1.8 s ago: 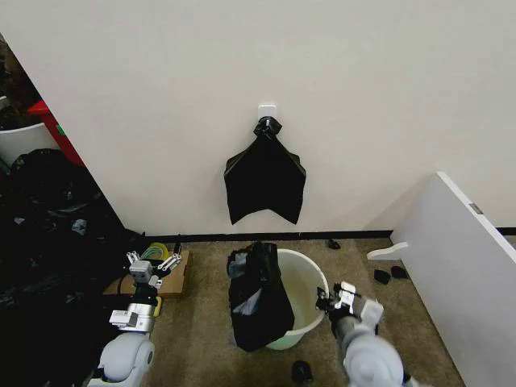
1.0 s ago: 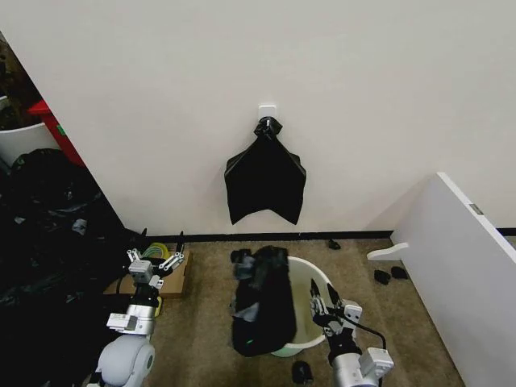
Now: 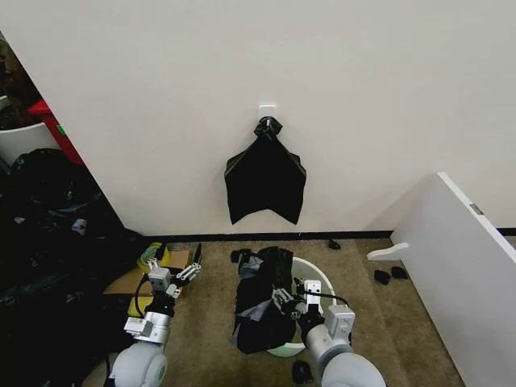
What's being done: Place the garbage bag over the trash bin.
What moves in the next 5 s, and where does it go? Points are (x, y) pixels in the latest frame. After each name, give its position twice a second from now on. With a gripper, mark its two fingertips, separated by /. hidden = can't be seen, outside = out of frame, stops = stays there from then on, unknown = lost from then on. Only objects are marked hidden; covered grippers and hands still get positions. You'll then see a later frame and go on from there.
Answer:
black garbage bag: (264, 301) (269, 300) (269, 300) (268, 299) (265, 296) (260, 294) (264, 272) (277, 274) (266, 259) (265, 258) (261, 254)
white round trash bin: (290, 306) (289, 306) (289, 306) (289, 306) (287, 305) (279, 302) (260, 300) (276, 308) (261, 278) (257, 268) (252, 259)
robot's left gripper: (163, 241)/(195, 244) (198, 256)/(225, 263) (232, 284)/(258, 288) (236, 294)/(263, 297) (244, 294)/(258, 295) (238, 288)/(240, 288) (231, 265)/(232, 266) (251, 268)/(251, 268) (233, 243)/(234, 243) (231, 238)/(232, 239) (221, 221)/(222, 221)
robot's right gripper: (292, 277)/(272, 277) (302, 283)/(299, 283) (284, 290)/(284, 290) (282, 288)/(281, 288) (283, 288)/(283, 288) (287, 279)/(287, 279) (304, 241)/(304, 241) (321, 246)/(321, 246) (305, 268)/(305, 268) (306, 262)/(306, 262) (297, 279)/(296, 280)

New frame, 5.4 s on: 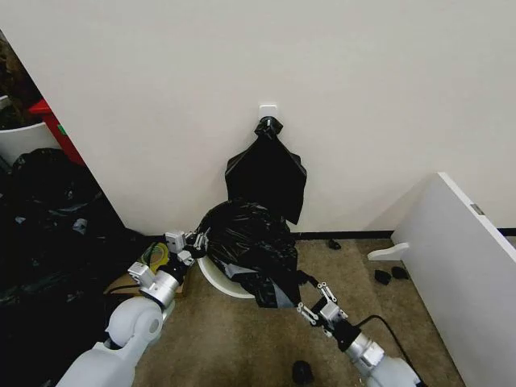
black garbage bag: (252, 248) (254, 247) (255, 245) (260, 246) (270, 250) (269, 251) (266, 257) (265, 247) (265, 240) (274, 252) (288, 266)
white round trash bin: (245, 251) (247, 249) (248, 246) (254, 246) (263, 249) (263, 248) (263, 245) (263, 242) (264, 241) (272, 251) (285, 262)
robot's left gripper: (209, 219)/(210, 219) (212, 224)/(213, 225) (210, 226)/(211, 226) (212, 226)/(213, 226) (224, 226)/(224, 226) (223, 225)/(224, 225) (225, 227)/(226, 227) (229, 235)/(230, 235) (221, 228)/(221, 227) (232, 233)/(233, 233) (250, 239)/(251, 239)
robot's right gripper: (299, 275)/(287, 286) (309, 275)/(287, 302) (315, 266)/(290, 289) (303, 268)/(278, 301) (286, 270)/(269, 292) (272, 287)/(269, 293) (250, 332)/(250, 332) (280, 290)/(279, 290) (296, 295)/(288, 312) (286, 245)/(275, 251) (299, 255)/(298, 255)

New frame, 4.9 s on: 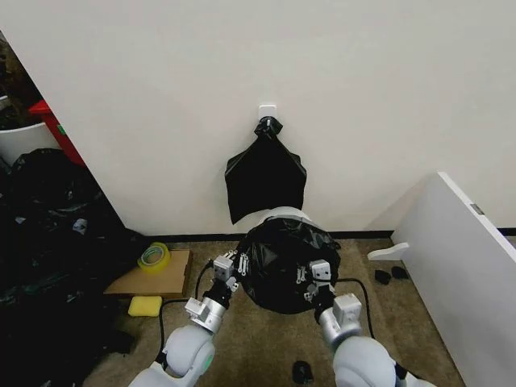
black garbage bag: (288, 264) (289, 274) (285, 276) (286, 276) (288, 275) (284, 275) (291, 278) (290, 276) (285, 271) (285, 273) (290, 277)
robot's left gripper: (249, 238)/(250, 238) (253, 248)/(253, 248) (248, 247)/(248, 248) (249, 248)/(250, 248) (251, 247)/(252, 247) (246, 248)/(246, 248) (253, 248)/(253, 248) (251, 246)/(251, 246) (242, 241)/(243, 241) (243, 244)/(243, 244) (250, 249)/(251, 250)
robot's right gripper: (295, 254)/(295, 254) (289, 236)/(289, 236) (287, 232)/(287, 232) (281, 269)/(280, 269) (271, 253)/(270, 253) (268, 258)/(268, 258) (284, 265)/(284, 265) (285, 260)/(285, 260) (277, 269)/(276, 269) (284, 268)/(284, 269) (289, 254)/(289, 254)

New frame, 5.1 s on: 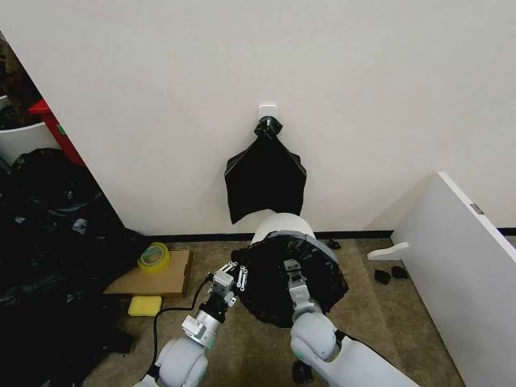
black garbage bag: (291, 278) (294, 279) (290, 277) (290, 277) (288, 277) (294, 277) (300, 280) (297, 278) (286, 271) (284, 279) (282, 287)
robot's left gripper: (251, 251)/(251, 251) (251, 251)/(252, 251) (248, 250)/(248, 250) (252, 252)/(252, 252) (246, 249)/(247, 249) (252, 247)/(252, 247) (257, 251)/(257, 251) (251, 246)/(251, 247) (240, 244)/(241, 244) (229, 242)/(229, 242) (240, 254)/(241, 254)
robot's right gripper: (290, 251)/(290, 251) (268, 252)/(268, 252) (278, 242)/(278, 242) (289, 243)/(289, 243) (263, 244)/(258, 247) (269, 260)/(269, 260) (285, 252)/(284, 252) (265, 246)/(255, 251) (265, 252)/(244, 276) (279, 234)/(249, 265) (316, 206)/(292, 236)

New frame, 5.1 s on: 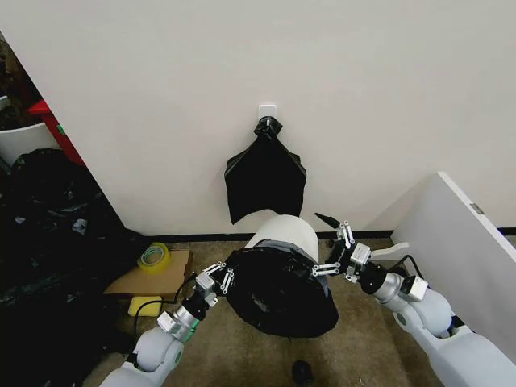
black garbage bag: (281, 289) (278, 282) (275, 276) (274, 270) (278, 265) (282, 260) (283, 260) (281, 260) (279, 257) (286, 261) (290, 266)
white round trash bin: (281, 277) (277, 273) (274, 269) (274, 265) (277, 260) (281, 256) (281, 256) (280, 256) (277, 253) (285, 256) (288, 260)
robot's left gripper: (242, 253)/(242, 253) (245, 255)/(246, 255) (248, 253)/(248, 254) (230, 242)/(231, 242) (236, 239)/(237, 239) (240, 236)/(241, 236) (241, 238)/(242, 238) (240, 237)/(240, 238) (237, 236)/(237, 236) (242, 239)/(242, 240) (247, 244)/(247, 244)
robot's right gripper: (314, 216)/(294, 248) (317, 221)/(297, 251) (323, 208)/(300, 235) (317, 203)/(285, 223) (283, 246)/(257, 262) (277, 248)/(270, 250) (279, 246)/(279, 246) (281, 245)/(268, 250) (275, 256)/(271, 257) (283, 250)/(283, 250) (294, 249)/(294, 249)

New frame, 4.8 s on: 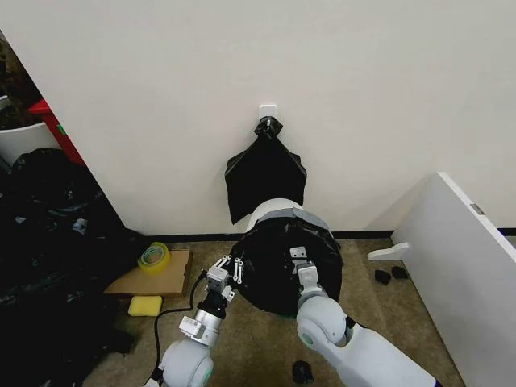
black garbage bag: (288, 262) (294, 272) (299, 277) (285, 268) (268, 258) (244, 248) (229, 240) (228, 238) (228, 236) (229, 229) (226, 226)
white round trash bin: (286, 257) (292, 264) (295, 265) (283, 260) (268, 254) (244, 245) (230, 239) (229, 237) (229, 235) (229, 229) (227, 226)
robot's left gripper: (244, 241)/(244, 241) (250, 247)/(251, 247) (254, 251)/(255, 251) (241, 243)/(242, 243) (227, 238)/(227, 238) (213, 236)/(214, 236) (182, 238)/(182, 238) (184, 237)/(184, 236) (187, 237)/(187, 237) (187, 234)/(187, 234) (186, 232)/(186, 232)
robot's right gripper: (292, 249)/(292, 249) (295, 249)/(295, 249) (301, 244)/(301, 244) (286, 240)/(274, 244) (265, 242)/(240, 266) (270, 238)/(243, 270) (294, 246)/(263, 265) (292, 251)/(262, 269) (288, 250)/(259, 267) (295, 247)/(269, 266) (298, 245)/(271, 261)

